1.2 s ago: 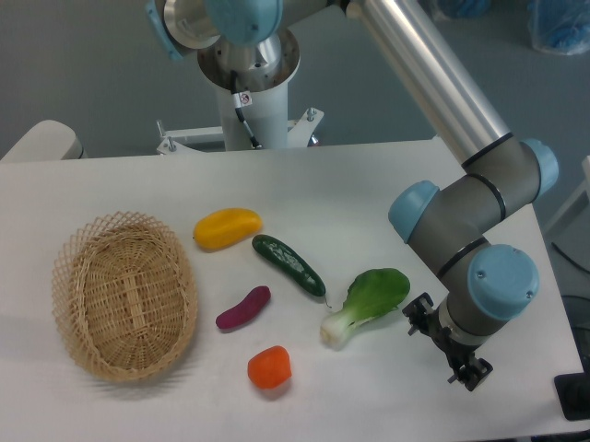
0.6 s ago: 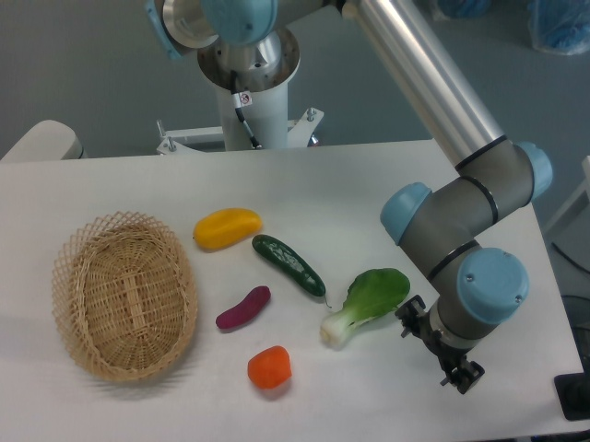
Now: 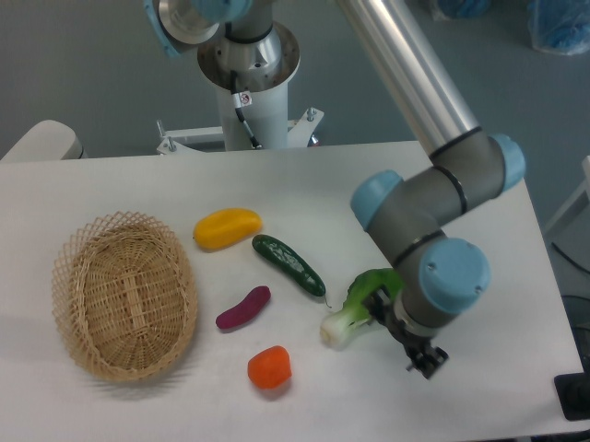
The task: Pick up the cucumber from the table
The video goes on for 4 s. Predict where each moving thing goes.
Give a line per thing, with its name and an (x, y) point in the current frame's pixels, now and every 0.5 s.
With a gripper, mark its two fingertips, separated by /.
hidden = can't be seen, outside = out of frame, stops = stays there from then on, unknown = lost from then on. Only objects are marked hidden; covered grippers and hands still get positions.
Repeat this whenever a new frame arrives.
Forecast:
dark green cucumber: (289, 264) (289, 264) (289, 264) (289, 264) (289, 264) (298, 265) (310, 276) (327, 298) (354, 351)
gripper: (412, 367)/(376, 326) (367, 304)/(328, 271) (339, 273)/(294, 257) (323, 282)/(277, 274) (328, 279)/(282, 272) (318, 277)/(288, 272) (320, 277)/(298, 273) (336, 307)/(315, 304) (364, 361)/(343, 356)

